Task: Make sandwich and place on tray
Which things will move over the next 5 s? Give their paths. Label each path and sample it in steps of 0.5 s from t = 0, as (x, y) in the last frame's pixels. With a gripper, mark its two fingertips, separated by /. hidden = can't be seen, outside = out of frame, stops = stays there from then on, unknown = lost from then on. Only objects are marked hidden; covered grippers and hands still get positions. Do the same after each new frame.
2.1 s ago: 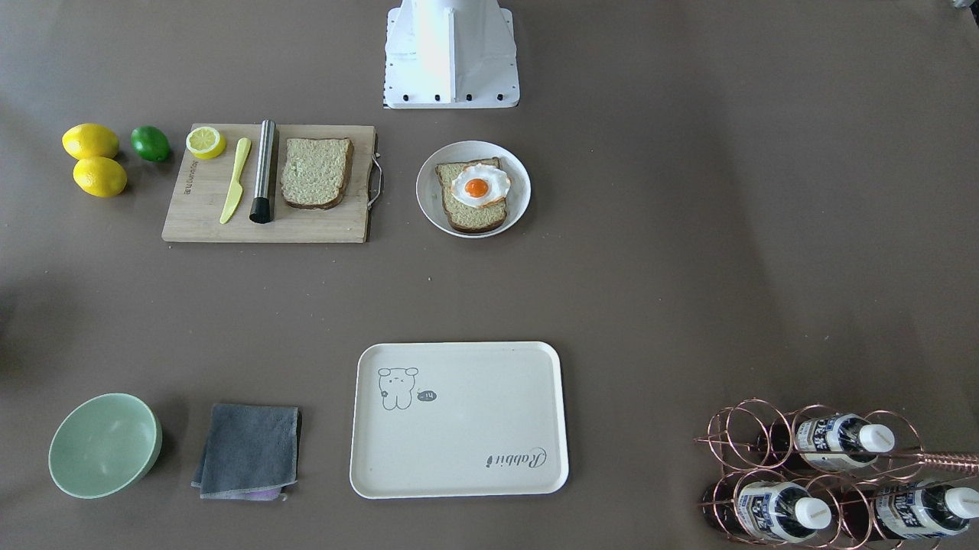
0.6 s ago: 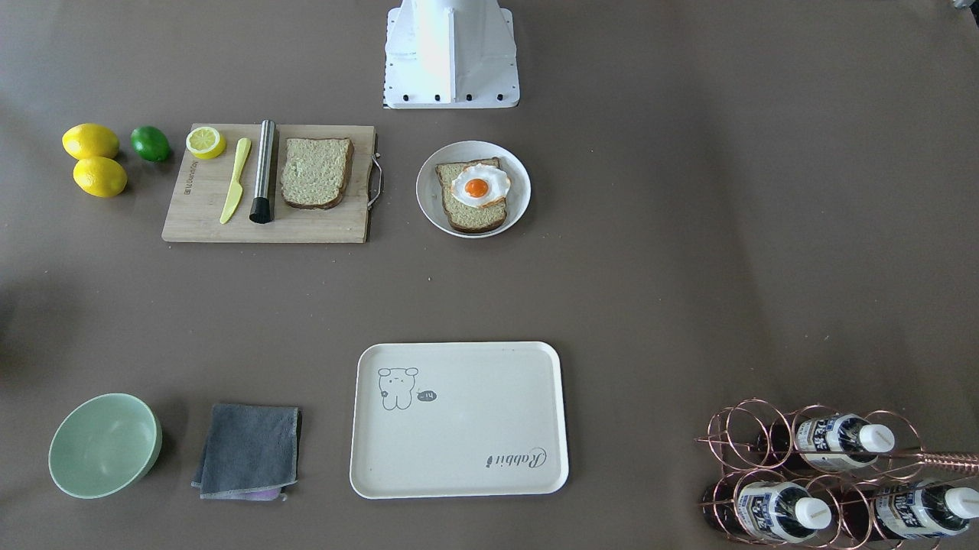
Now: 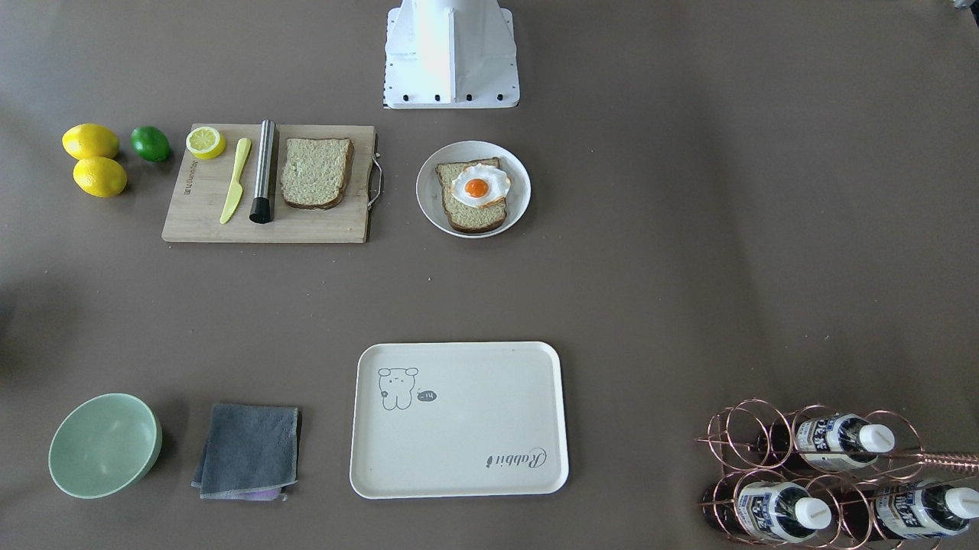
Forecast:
robot's left gripper: outside outside outside outside (946, 226)/(888, 203) (873, 224)/(815, 204) (839, 223)/(783, 204) stops
robot's right gripper: outside outside outside outside (4, 207)/outside (208, 196)/(154, 198) (312, 162)/(265, 161) (332, 132)/(288, 130) (329, 137)/(288, 136) (325, 149)/(288, 150) (314, 154)/(278, 155)

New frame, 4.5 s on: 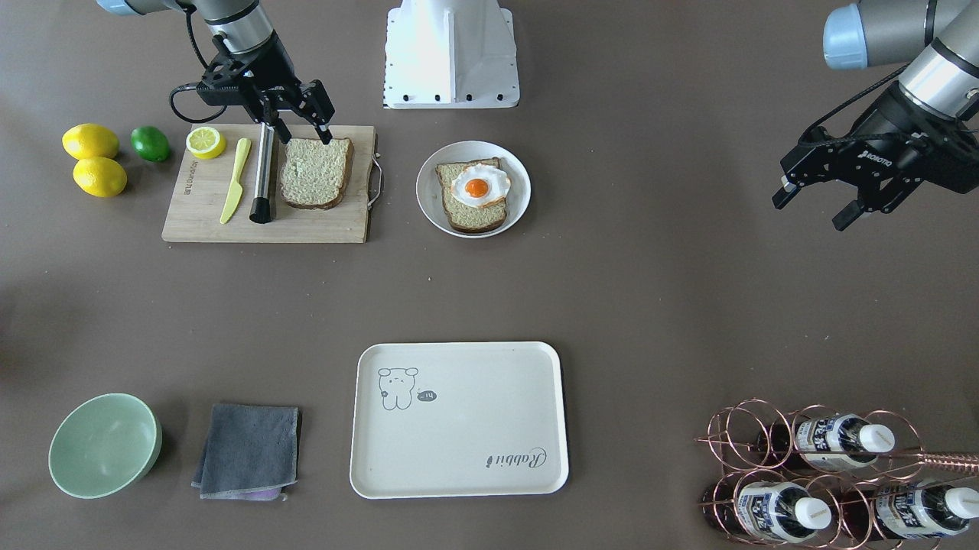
plain bread slice: (315, 173) (315, 173) (315, 173) (316, 173) (317, 174) (318, 174) (330, 166) (343, 158) (375, 157) (420, 161) (466, 166)
robot's right gripper: (326, 149)/(289, 149) (314, 153)/(279, 154) (310, 158)/(279, 159) (313, 155)/(283, 156) (312, 153)/(286, 154) (305, 155)/(297, 155) (303, 155)/(300, 155) (310, 136)/(308, 136) (362, 126)/(360, 126) (418, 136)/(416, 137) (446, 143)/(444, 144)

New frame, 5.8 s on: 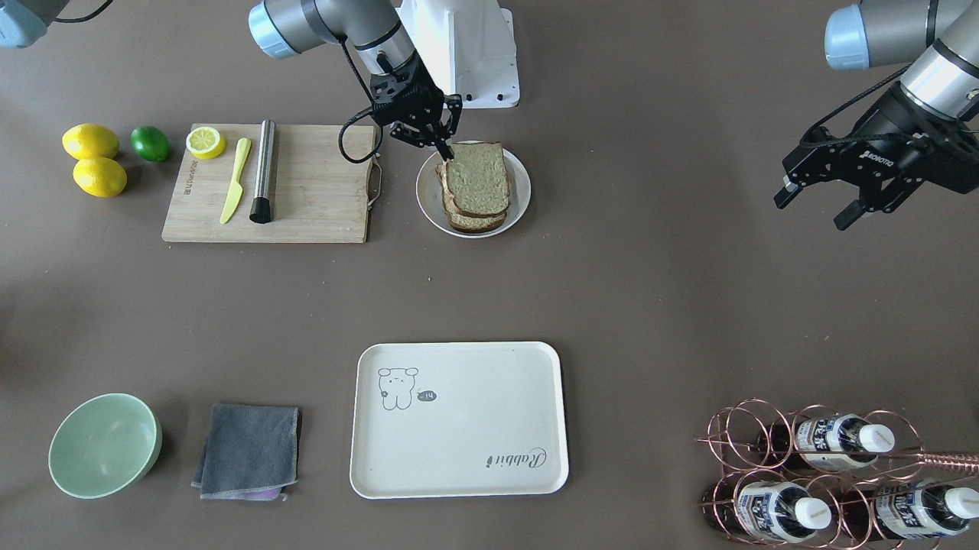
robot's left gripper: (836, 225)/(780, 205) (836, 225)/(780, 206) (836, 225)/(780, 206) (832, 224)/(776, 205) (779, 223)/(726, 205) (685, 221)/(634, 207) (616, 205)/(568, 194) (578, 195)/(535, 184) (552, 184)/(517, 174) (542, 190)/(517, 183) (536, 192)/(521, 187)
robot's right gripper: (453, 157)/(451, 158) (457, 156)/(446, 161) (450, 158)/(404, 175) (339, 216)/(284, 220) (180, 248)/(111, 251) outside outside outside stops

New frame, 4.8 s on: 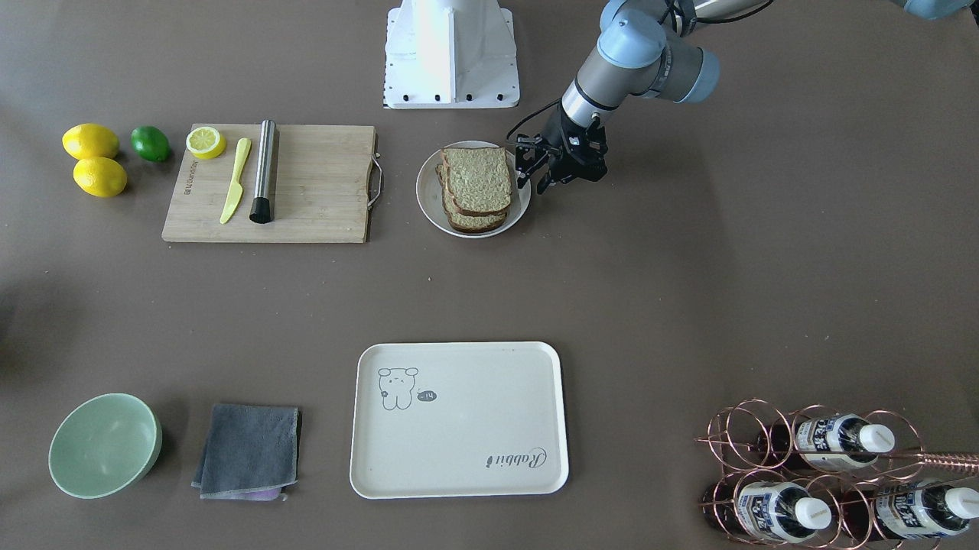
plain bread slice: (477, 180) (476, 180) (474, 180) (476, 188) (486, 210) (495, 232) (488, 276) (472, 333) (456, 389) (452, 409) (453, 410)
round white plate: (473, 188) (471, 188) (469, 189) (471, 197) (482, 220) (492, 244) (486, 288) (471, 344) (456, 400) (452, 419) (452, 421)
bread slice with egg topping: (473, 194) (471, 194) (469, 194) (471, 202) (481, 226) (491, 250) (485, 295) (470, 351) (456, 408) (452, 427) (452, 428)
robot's left gripper: (538, 192)/(520, 186) (535, 192)/(521, 188) (535, 192)/(521, 189) (522, 194)/(520, 194) (529, 205)/(528, 204) (552, 229)/(550, 229) (577, 311)/(576, 311) (557, 389)/(555, 388) (529, 413)/(527, 412) (529, 416)/(517, 415) (562, 414)/(507, 410)

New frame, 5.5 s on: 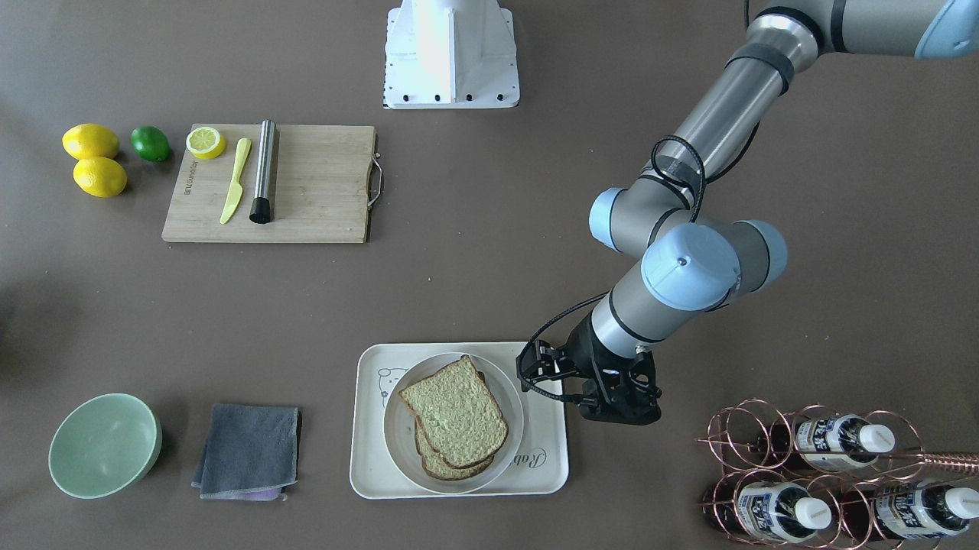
robot's left gripper: (605, 353)/(549, 345) (708, 273)/(652, 263) (902, 240)/(840, 224) outside outside outside outside outside outside stops

